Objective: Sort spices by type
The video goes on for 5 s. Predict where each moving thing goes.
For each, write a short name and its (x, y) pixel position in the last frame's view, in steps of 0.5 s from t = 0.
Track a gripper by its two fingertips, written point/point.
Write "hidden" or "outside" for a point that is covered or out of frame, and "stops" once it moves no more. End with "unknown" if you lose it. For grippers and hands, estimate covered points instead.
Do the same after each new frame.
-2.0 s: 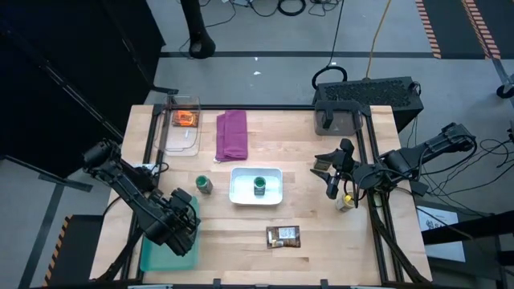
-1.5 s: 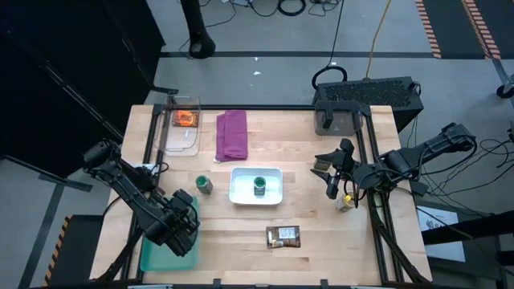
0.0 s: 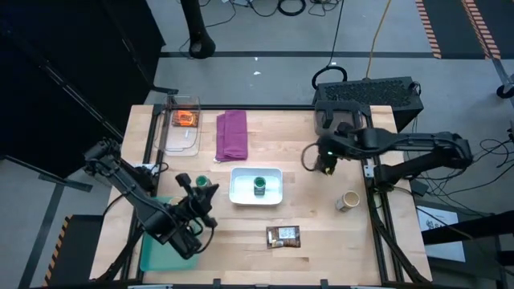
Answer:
robot's left gripper: (219, 184)/(219, 185) (221, 165)/(221, 165) (220, 164)/(220, 164) stops
robot's right gripper: (321, 153)/(326, 143) (324, 162)/(325, 151) (323, 165)/(324, 153) (325, 162)/(326, 157) (319, 128)/(322, 124) (348, 107)/(353, 105) (345, 110)/(350, 109) (341, 110)/(346, 109) (339, 112)/(344, 112) stops

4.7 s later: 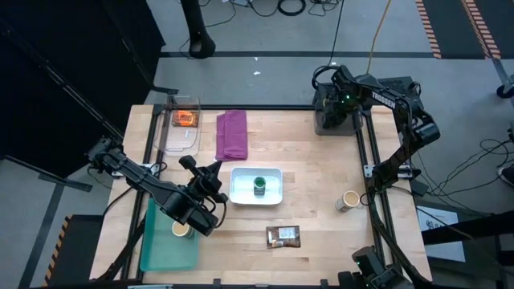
robot's left gripper: (221, 160)/(221, 161) (221, 161)/(221, 161) (221, 161)/(221, 161) (221, 161)/(221, 161) (221, 159)/(222, 159) (221, 158)/(222, 158) (221, 158)/(222, 158) (222, 159)/(222, 159) (246, 179)/(246, 180) (273, 230)/(274, 230) (272, 239)/(272, 241)
robot's right gripper: (337, 114)/(344, 113) (337, 112)/(343, 111) (336, 104)/(342, 102) (341, 107)/(348, 103) (333, 119)/(333, 118) (329, 118)/(329, 118) (332, 118)/(332, 118) (327, 126)/(327, 126) (322, 146)/(322, 146) (324, 170)/(324, 170) (322, 177)/(322, 177)

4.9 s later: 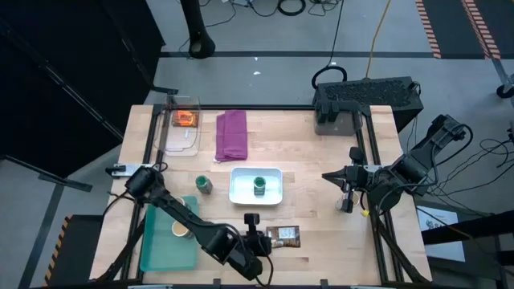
brown spice packet with white label: (284, 237) (284, 237) (284, 237) (284, 237) (284, 237) (284, 237) (284, 237) (282, 239) (279, 242) (276, 246) (281, 250)
robot's left gripper: (272, 238)/(272, 238) (275, 238)/(276, 250) (282, 237)/(283, 255) (280, 239)/(280, 257) (279, 238)/(280, 256) (278, 234)/(279, 250) (276, 235)/(276, 245) (275, 239)/(275, 241) (272, 241)/(272, 243) (271, 246)/(270, 248) (272, 249)/(272, 252)

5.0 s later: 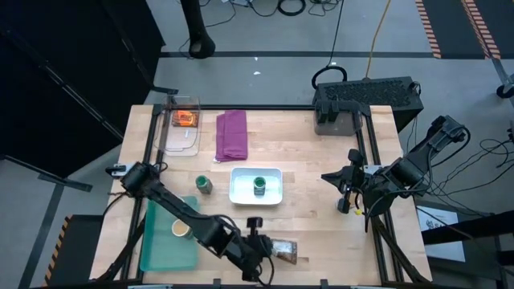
brown spice packet with white label: (281, 250) (229, 149) hidden (186, 128) (183, 132) (181, 136) (181, 137) (181, 139) stops
robot's left gripper: (272, 249)/(272, 252) (223, 158)/(225, 160) (191, 116)/(193, 117) (174, 123)/(176, 124) (169, 127)/(173, 129) (171, 126)/(175, 128) (172, 126)/(176, 128) (169, 126)/(179, 129) (164, 125)/(174, 130) (169, 121)/(179, 126) (215, 140)/(217, 142)
robot's right gripper: (322, 177)/(322, 177) (322, 172)/(322, 172) (319, 169)/(319, 169) stops

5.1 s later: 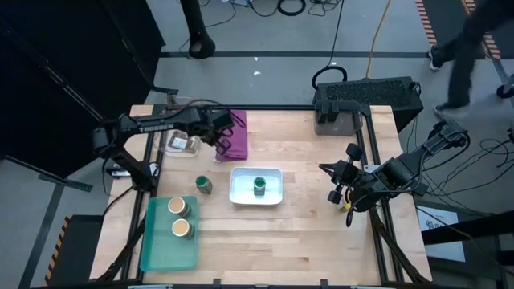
robot's left gripper: (214, 138)/(215, 138) (206, 131)/(206, 131) (200, 123)/(200, 123) (205, 124)/(205, 124) (232, 166)/(232, 167) (202, 178)/(202, 178) (199, 178)/(204, 180) (193, 178)/(204, 182) stops

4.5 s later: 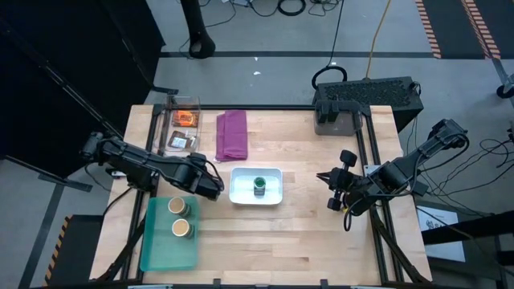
robot's left gripper: (194, 176)/(205, 179) (193, 177)/(207, 181) (195, 175)/(210, 179) (193, 177)/(208, 181) (194, 178)/(209, 181) (196, 182)/(209, 185) (198, 181)/(208, 185) (236, 170)/(241, 180) (239, 170)/(242, 181) (243, 179)/(245, 190) (245, 179)/(245, 190)

